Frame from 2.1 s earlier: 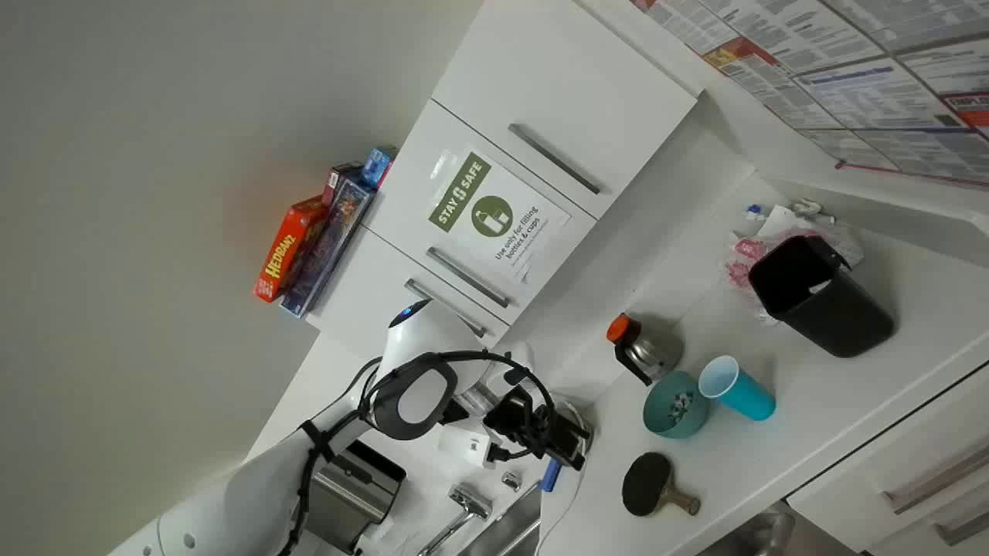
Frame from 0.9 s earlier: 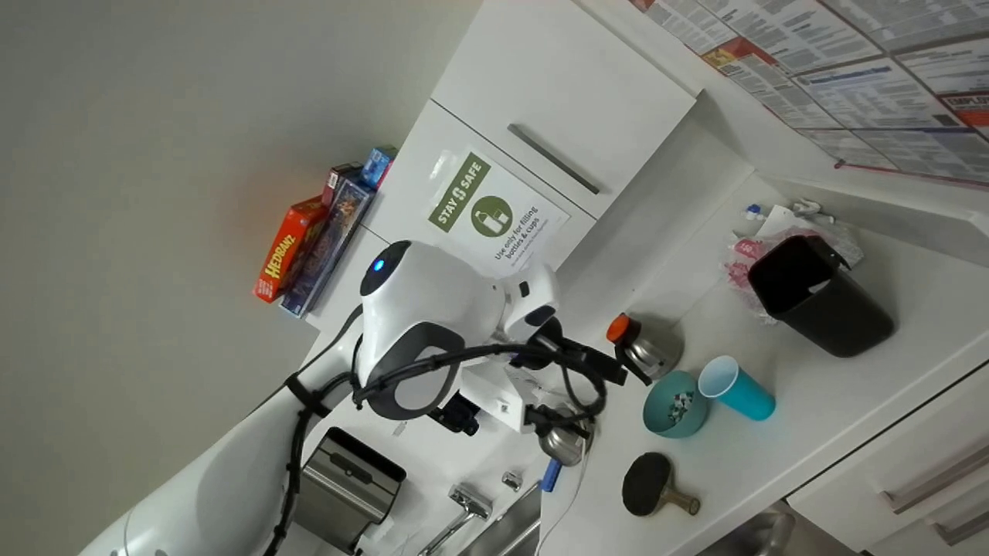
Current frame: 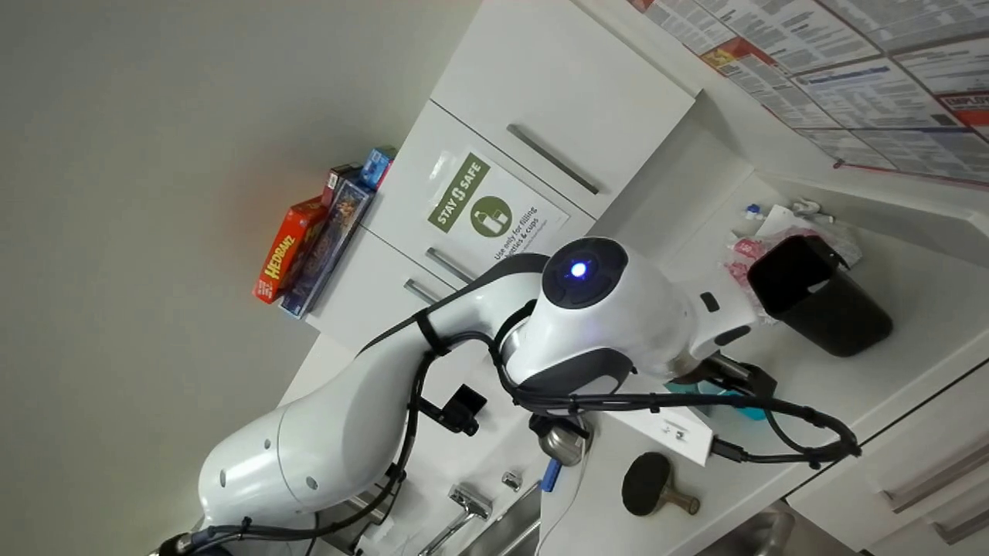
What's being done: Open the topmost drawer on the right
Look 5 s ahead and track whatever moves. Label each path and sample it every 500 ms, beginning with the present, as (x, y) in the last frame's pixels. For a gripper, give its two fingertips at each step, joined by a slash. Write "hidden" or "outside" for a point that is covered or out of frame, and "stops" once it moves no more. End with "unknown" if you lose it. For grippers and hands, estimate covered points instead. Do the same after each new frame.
gripper: (756, 391)/(689, 368) (779, 379)/(709, 353) (875, 411)/(796, 373) (921, 442)/(845, 400) (930, 450)/(856, 408) (953, 470)/(877, 429) (982, 495)/(908, 459) outside/(940, 464) (984, 482)/(926, 450) (967, 481)/(920, 441) (955, 498)/(915, 452)

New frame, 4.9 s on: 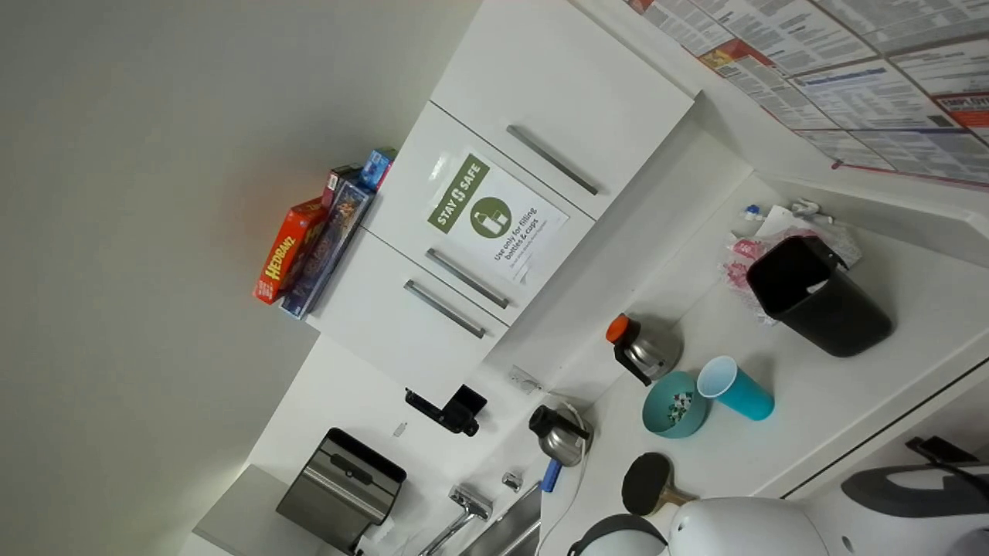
white drawer with metal handle: (918, 471) (918, 471) (918, 471) (920, 475) (925, 483) (929, 491) (933, 498) stops
gripper: (958, 495)/(918, 449) (945, 496)/(907, 456) (929, 479)/(914, 465) (935, 483)/(926, 476) (973, 519)/(964, 511) outside outside outside outside outside outside

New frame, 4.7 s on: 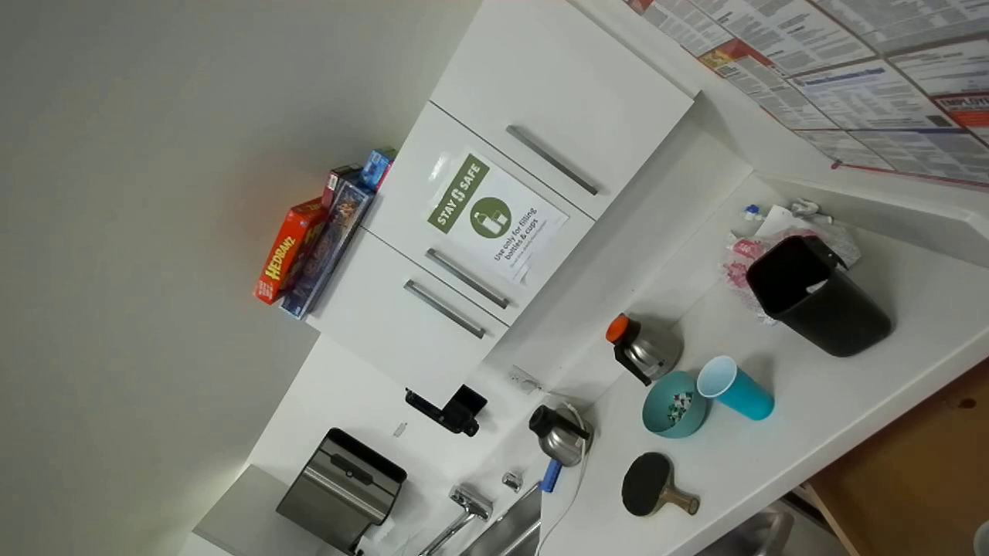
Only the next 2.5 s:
gripper: outside outside outside outside outside/(747, 534) outside/(733, 520)

